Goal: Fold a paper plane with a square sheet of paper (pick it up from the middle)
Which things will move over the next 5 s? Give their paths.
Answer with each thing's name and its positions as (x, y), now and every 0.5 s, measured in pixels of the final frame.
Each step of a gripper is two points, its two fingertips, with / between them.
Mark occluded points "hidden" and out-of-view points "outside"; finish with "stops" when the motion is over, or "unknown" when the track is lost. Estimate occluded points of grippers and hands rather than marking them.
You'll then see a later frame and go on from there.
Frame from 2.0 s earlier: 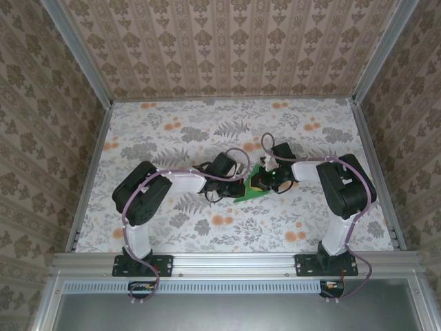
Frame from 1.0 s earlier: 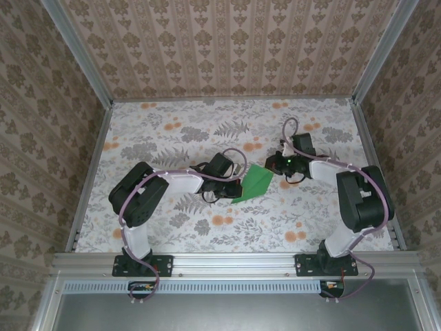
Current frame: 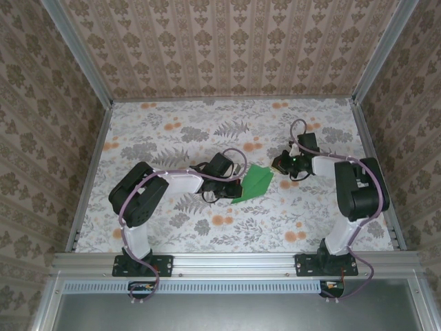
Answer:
robot's left gripper: (239, 196)/(240, 196) (239, 196)/(239, 196) (237, 195)/(238, 195) (238, 199)/(239, 199) (234, 201)/(236, 201) (233, 202)/(234, 202) (235, 203)/(237, 203) (234, 202)/(236, 202) (232, 201)/(233, 201) (235, 197)/(237, 197) (236, 196)/(237, 196)
robot's right gripper: (271, 166)/(271, 166) (249, 185)/(249, 185) stops

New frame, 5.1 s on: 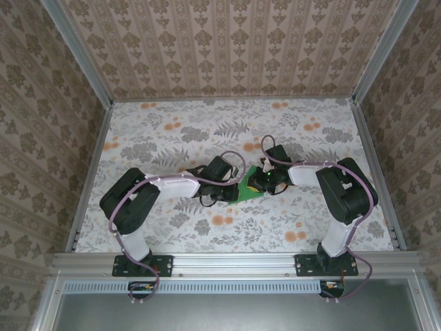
robot's left gripper: (235, 197)/(236, 197) (235, 197)/(235, 197) (234, 196)/(234, 196) (231, 198)/(232, 198) (229, 197)/(230, 197) (231, 193)/(232, 193) (231, 198)/(232, 198) (227, 199)/(227, 199) (231, 190)/(231, 190) (233, 197)/(233, 197) (232, 197)/(232, 197)
robot's right gripper: (248, 187)/(249, 187) (243, 187)/(244, 187) stops

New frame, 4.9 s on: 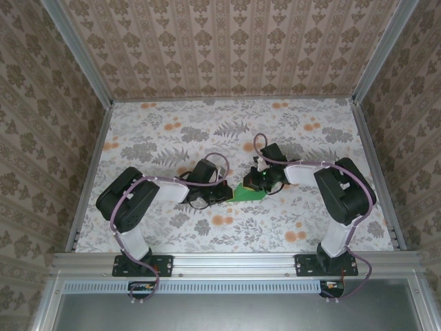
green folded paper: (252, 186) (252, 186) (252, 186) (251, 187) (250, 187) (250, 187) (248, 180) (239, 151) (235, 149) (229, 153) (209, 156)
robot's left gripper: (232, 197)/(232, 197) (232, 197)/(232, 197) (232, 197)/(232, 197) (225, 179)/(235, 176) (207, 174)/(226, 170) (202, 174)/(221, 169) (202, 177)/(221, 170) (216, 171)/(229, 162) (224, 161)/(229, 156) (223, 156)/(224, 156) (207, 160)/(209, 160)
robot's right gripper: (242, 187)/(243, 187) (237, 193)/(237, 193) (260, 178)/(261, 179) (266, 177)/(274, 184) (255, 182)/(261, 188) (244, 179)/(248, 183) (246, 179)/(247, 180) (235, 142)/(235, 143) (230, 144)/(231, 145) (230, 149)/(231, 152) (244, 152)/(253, 158)

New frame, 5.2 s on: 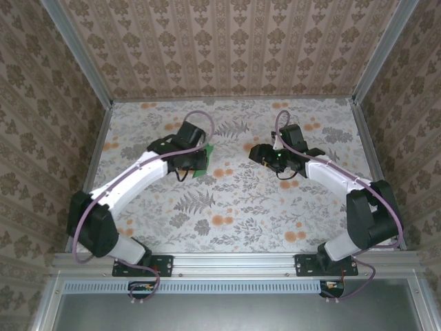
green folded paper: (198, 157) (214, 177) (217, 177) (220, 177) (224, 177) stops
robot's left gripper: (199, 162)/(201, 162) (207, 173)/(222, 176) (186, 168)/(206, 163) (178, 172)/(197, 164) (180, 172)/(199, 164) (183, 174)/(201, 166) (193, 176)/(207, 167) (205, 185)/(216, 177) (210, 189)/(217, 183) (215, 186)/(219, 182) (219, 182)/(222, 179)
robot's right gripper: (250, 156)/(261, 163) (258, 161)/(271, 167) (226, 178)/(233, 180) (211, 186)/(217, 187) (225, 193)/(231, 190) (227, 183)/(235, 183) (229, 188)/(236, 190) stops

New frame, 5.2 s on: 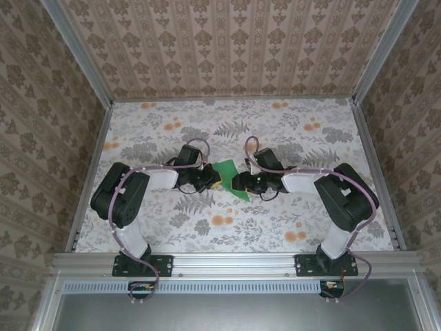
robot's left gripper: (220, 182)/(221, 181) (222, 180)/(222, 180) (222, 178)/(222, 178) (222, 177)/(222, 177) (218, 178)/(220, 175) (196, 169)/(202, 162) (201, 179)/(208, 172) (215, 184)/(220, 179) (220, 180)/(223, 178) (222, 179)/(224, 177) (223, 184)/(225, 182)
robot's right gripper: (232, 186)/(241, 188) (229, 189)/(240, 185) (231, 195)/(244, 188) (231, 190)/(238, 184) (234, 186)/(235, 185) (232, 187)/(233, 187) (229, 186)/(230, 186) (227, 191)/(227, 190) stops

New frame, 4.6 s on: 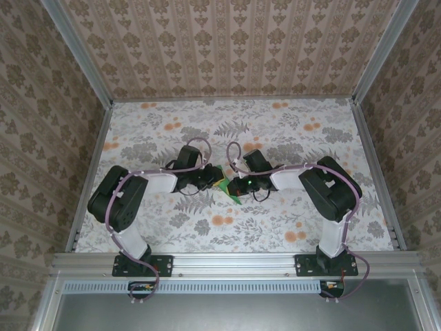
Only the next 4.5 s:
robot's left gripper: (222, 180)/(224, 178) (223, 184)/(225, 183) (222, 185)/(224, 184) (222, 186)/(224, 185) (221, 187)/(224, 185) (221, 185)/(224, 183) (222, 185)/(224, 183) (222, 188)/(224, 186) stops
robot's right gripper: (227, 192)/(228, 192) (227, 191)/(227, 191) (227, 194)/(229, 193) (229, 195)/(232, 195) (231, 196)/(232, 196) (231, 195)/(235, 195) (232, 197)/(235, 196) (230, 198)/(233, 197) (230, 200)/(231, 199) (228, 197)/(231, 196)

